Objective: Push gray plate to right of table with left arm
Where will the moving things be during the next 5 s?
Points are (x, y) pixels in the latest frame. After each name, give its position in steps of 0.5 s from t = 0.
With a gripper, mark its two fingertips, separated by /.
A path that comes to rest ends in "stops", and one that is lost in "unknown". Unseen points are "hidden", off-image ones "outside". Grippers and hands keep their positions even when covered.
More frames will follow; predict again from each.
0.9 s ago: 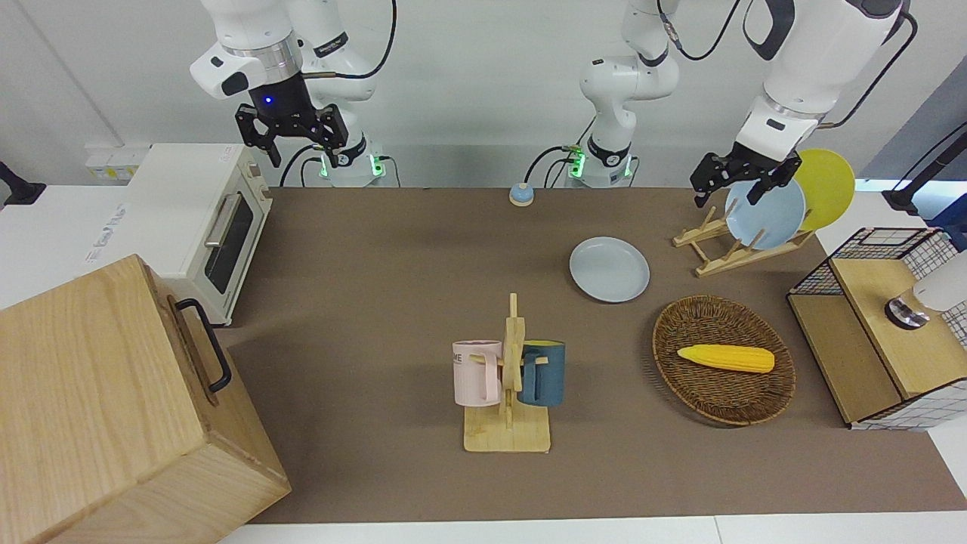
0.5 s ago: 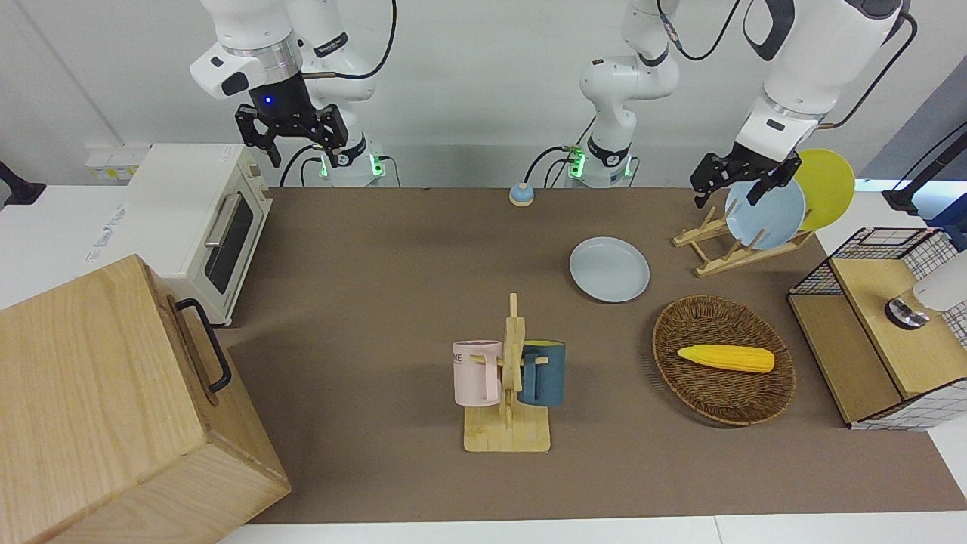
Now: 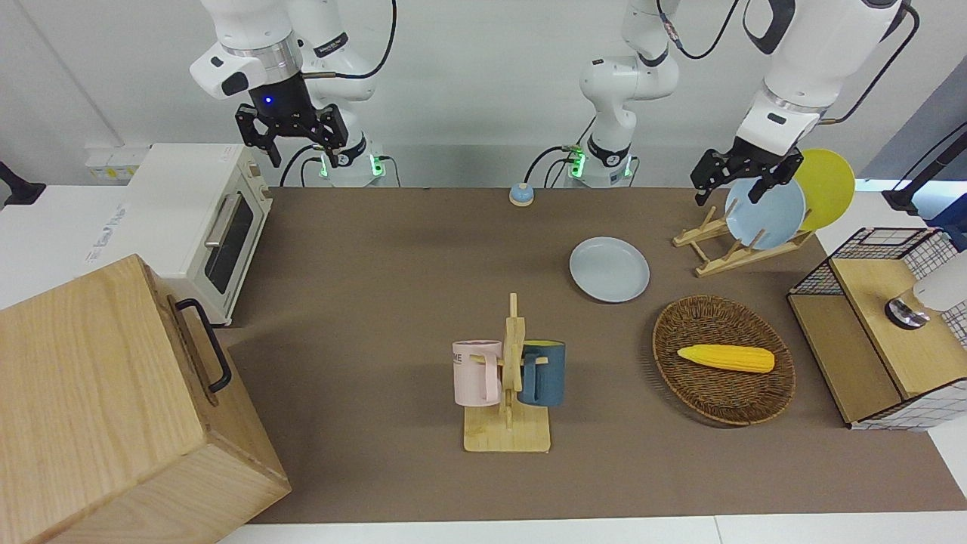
gray plate: (609, 269) (609, 269) (609, 269) (609, 269) (609, 269) (609, 269) (613, 268) (615, 270) (606, 271) (592, 273) (558, 272)
right gripper: (700, 204)/(752, 201) (700, 204)/(752, 201) (692, 218)/(740, 213) (675, 246)/(712, 240) (665, 253)/(697, 249) (647, 263)/(671, 259) (642, 266)/(652, 264) (642, 265)/(647, 263) (633, 265)/(638, 263) (619, 266)/(625, 264) (586, 263)/(591, 263)

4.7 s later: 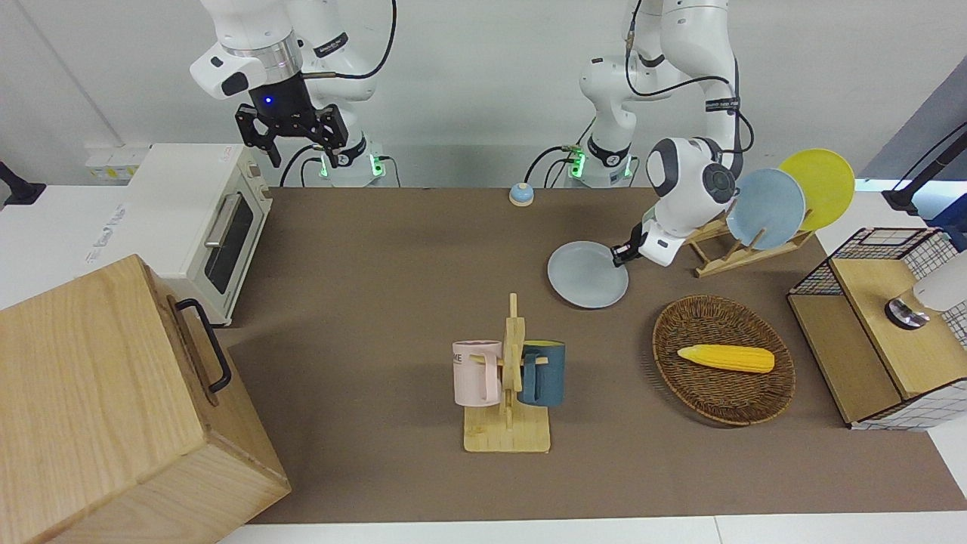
gray plate: (588, 274) (543, 272) (502, 270) (484, 269) (468, 270) (443, 268) (432, 267) stops
right gripper: (615, 266)/(621, 264) (571, 262)/(576, 262) (531, 258)/(535, 260) (511, 257)/(517, 259) (497, 258)/(501, 259) (472, 255)/(476, 256) (459, 254)/(464, 255) (452, 254)/(479, 246) (485, 252)/(506, 242) (561, 246)/(586, 237) (617, 235)/(656, 226)

